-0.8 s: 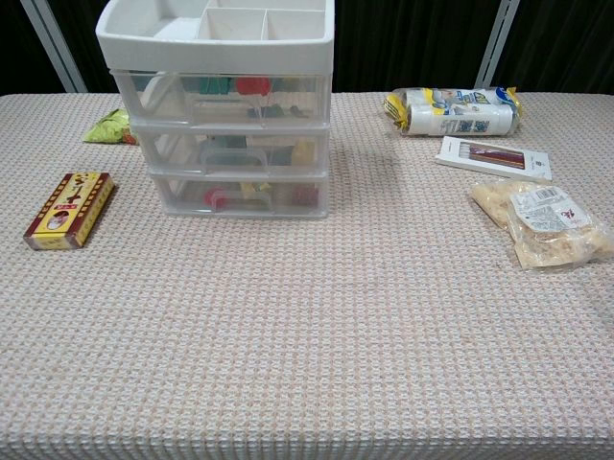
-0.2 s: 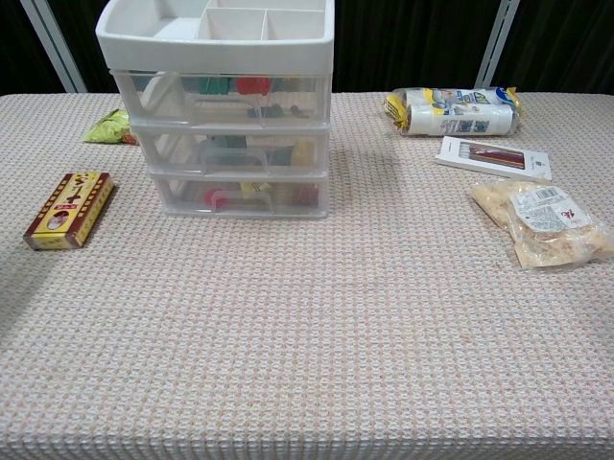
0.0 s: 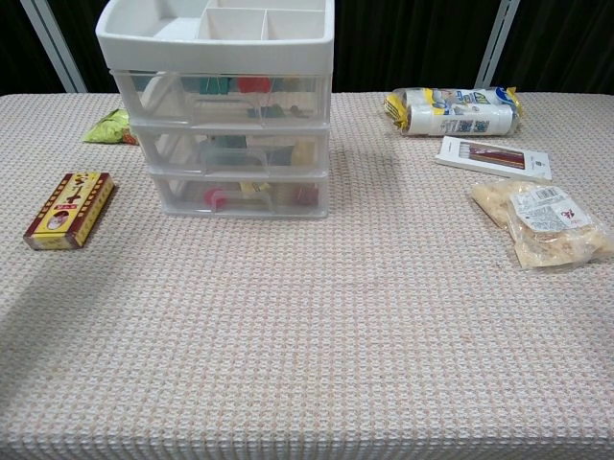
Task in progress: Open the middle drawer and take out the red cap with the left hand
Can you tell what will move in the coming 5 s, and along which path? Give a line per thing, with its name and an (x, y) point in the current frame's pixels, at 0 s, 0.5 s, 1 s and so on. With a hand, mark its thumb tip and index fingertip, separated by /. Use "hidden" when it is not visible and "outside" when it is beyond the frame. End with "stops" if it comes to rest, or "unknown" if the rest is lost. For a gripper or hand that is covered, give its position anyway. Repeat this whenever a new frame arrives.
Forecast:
red cap: (253, 84) (253, 84) (253, 84) (255, 83) (257, 83) (256, 86) (255, 87) (255, 87) (256, 87) (255, 91) (251, 109)
clear plastic drawer: (228, 84) (228, 84) (228, 84) (229, 83) (231, 84) (231, 87) (230, 88) (230, 88) (231, 88) (230, 94) (224, 116)
left robot hand: outside (224, 112)/(210, 142) (234, 113)/(233, 139) (246, 106)/(241, 125) (254, 106)/(241, 122) (250, 117)/(232, 137) (208, 129)/(205, 126) (163, 130)/(183, 85) (175, 129)/(193, 81) (182, 135)/(201, 99) (172, 159)/(194, 131)

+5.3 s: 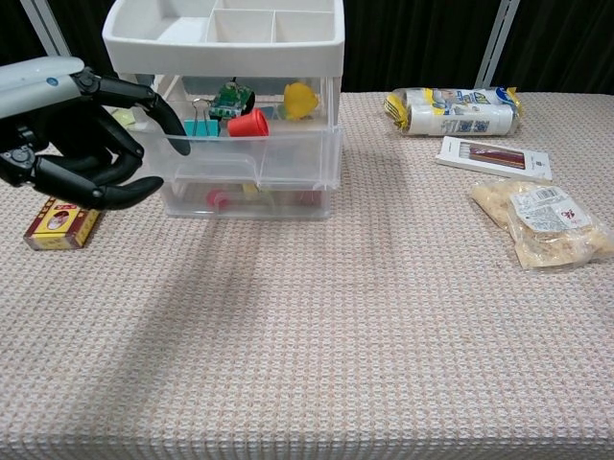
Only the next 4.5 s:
red cap: (248, 124) (244, 122) (244, 123) (242, 125) (242, 119) (241, 112) (238, 103) (263, 81) (347, 220) (364, 290)
left robot hand: (161, 181)/(187, 152) (148, 166)/(189, 95) (149, 97)/(190, 50) (204, 123)/(247, 80) (229, 139)/(269, 101) (231, 133)/(265, 107) (226, 122)/(258, 97) (249, 103)/(286, 72) (325, 229)/(377, 202) (333, 275)/(392, 246)

